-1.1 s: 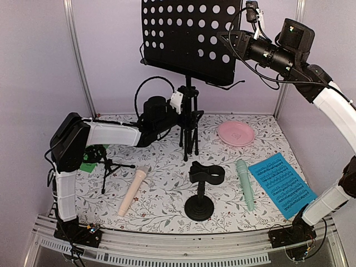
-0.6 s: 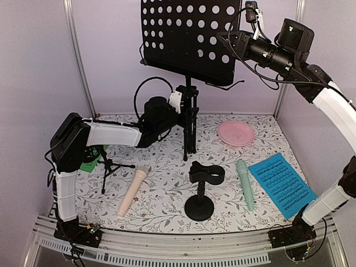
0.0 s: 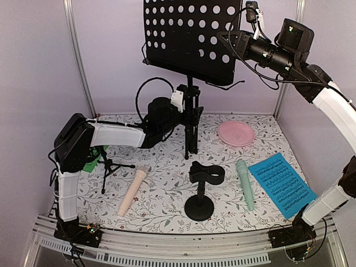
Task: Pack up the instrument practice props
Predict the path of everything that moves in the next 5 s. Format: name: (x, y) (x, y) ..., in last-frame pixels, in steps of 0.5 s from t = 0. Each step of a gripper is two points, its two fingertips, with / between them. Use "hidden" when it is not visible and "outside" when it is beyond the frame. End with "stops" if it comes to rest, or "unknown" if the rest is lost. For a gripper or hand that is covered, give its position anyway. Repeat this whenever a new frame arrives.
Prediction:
black perforated music stand: (191, 63) (192, 63) (191, 65) (192, 68) (201, 72) (208, 80) (212, 101) (208, 114) (205, 132) (201, 149) (184, 144)
robot's left gripper: (182, 101)/(201, 108) (188, 102)/(199, 104) (183, 104)/(194, 108) (176, 109)/(187, 115) (179, 118)/(189, 124) (178, 123)/(188, 130) (175, 140)/(184, 147) (171, 151)/(180, 158) (170, 165)/(179, 171) (172, 176)/(181, 181) (164, 175)/(175, 177)
robot's right gripper: (217, 34)/(218, 34) (219, 34)/(220, 34) (220, 33)/(220, 33) (228, 35)/(228, 35) (236, 47)/(237, 48) (244, 58)/(244, 58) (248, 84)/(249, 85) (245, 96)/(245, 97) (245, 115)/(246, 116) (248, 127)/(249, 130) (251, 120)/(256, 133)

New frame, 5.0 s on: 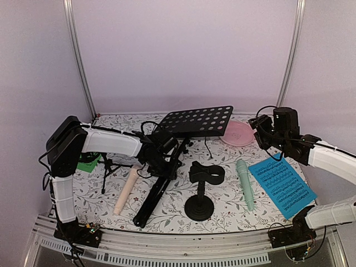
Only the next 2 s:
robot's left gripper: (164, 175)/(175, 177) (162, 175)/(176, 178) (165, 166)/(185, 171) (158, 150)/(177, 156) (141, 121)/(160, 124)
robot's right gripper: (250, 120)/(255, 133) (262, 105)/(269, 119) (269, 99)/(278, 111) (273, 92)/(284, 103) (256, 94)/(269, 103)

